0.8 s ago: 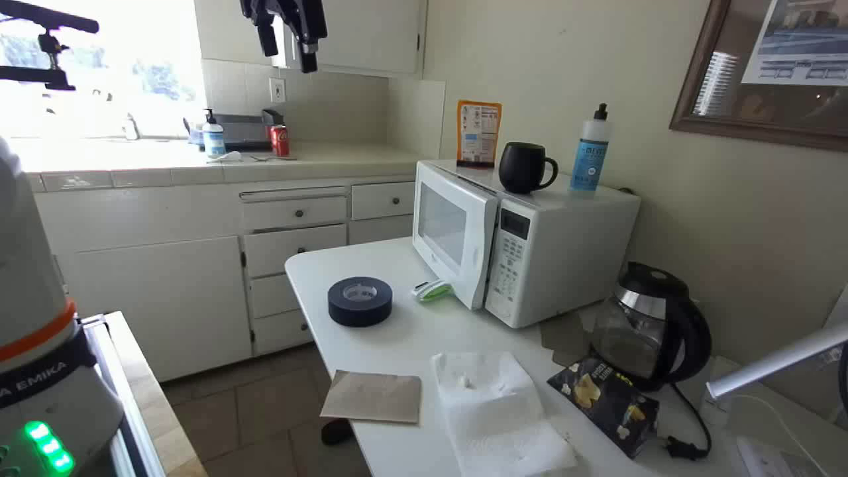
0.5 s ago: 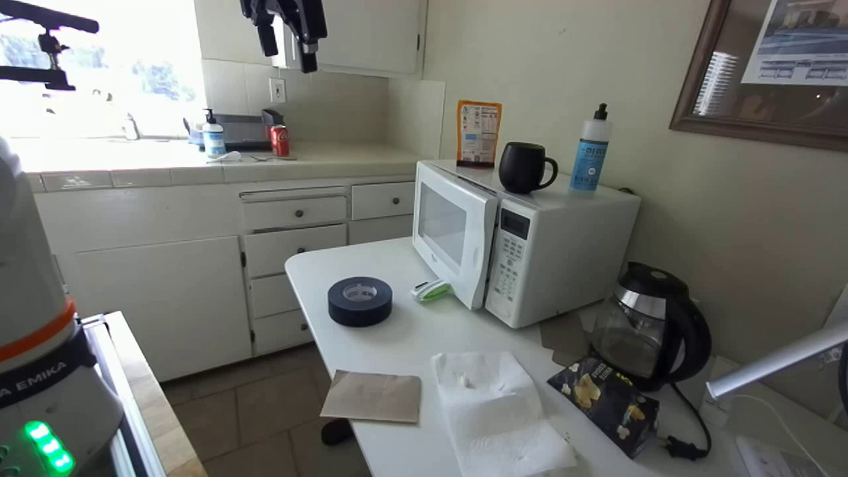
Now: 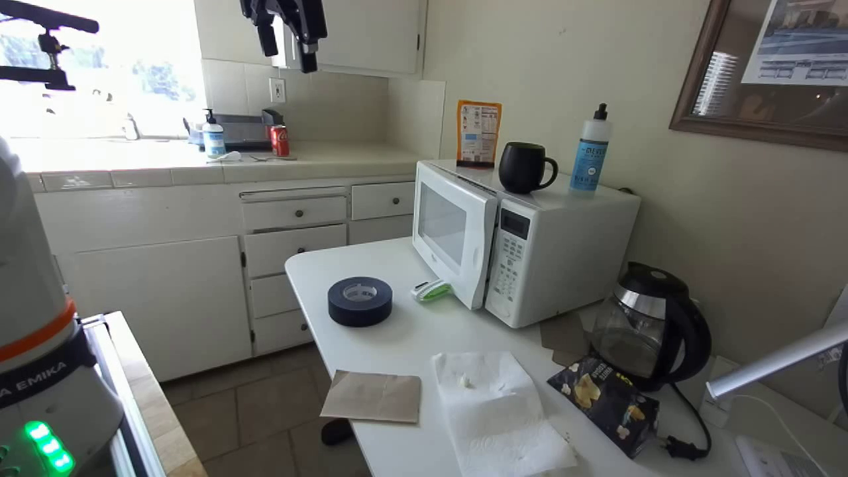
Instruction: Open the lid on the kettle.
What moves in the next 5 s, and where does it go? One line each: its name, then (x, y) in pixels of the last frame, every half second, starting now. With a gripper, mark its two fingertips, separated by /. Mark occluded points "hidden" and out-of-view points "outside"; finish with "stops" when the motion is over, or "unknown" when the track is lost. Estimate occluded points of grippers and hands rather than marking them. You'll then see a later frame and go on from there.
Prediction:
gripper: (312, 73)/(275, 59) (353, 62)/(315, 50) (471, 83)/(429, 70) (567, 109)/(520, 95) (615, 131)/(563, 117) (616, 128)/(564, 114) (633, 159)/(584, 146) (674, 209)/(637, 194) (667, 234)/(659, 230) (670, 254)/(670, 254) (669, 267)/(668, 266)

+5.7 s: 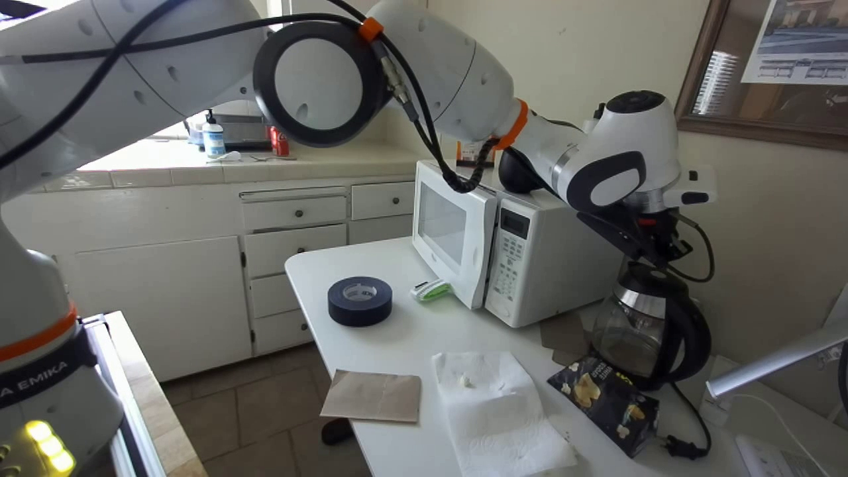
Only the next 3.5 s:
gripper: (661, 265)/(661, 265) (662, 269)/(661, 269) (664, 275)/(664, 275) (670, 266)/(670, 266) (714, 234)/(713, 234) (690, 245)/(685, 243) (650, 243)/(616, 231) (665, 207)/(593, 200)

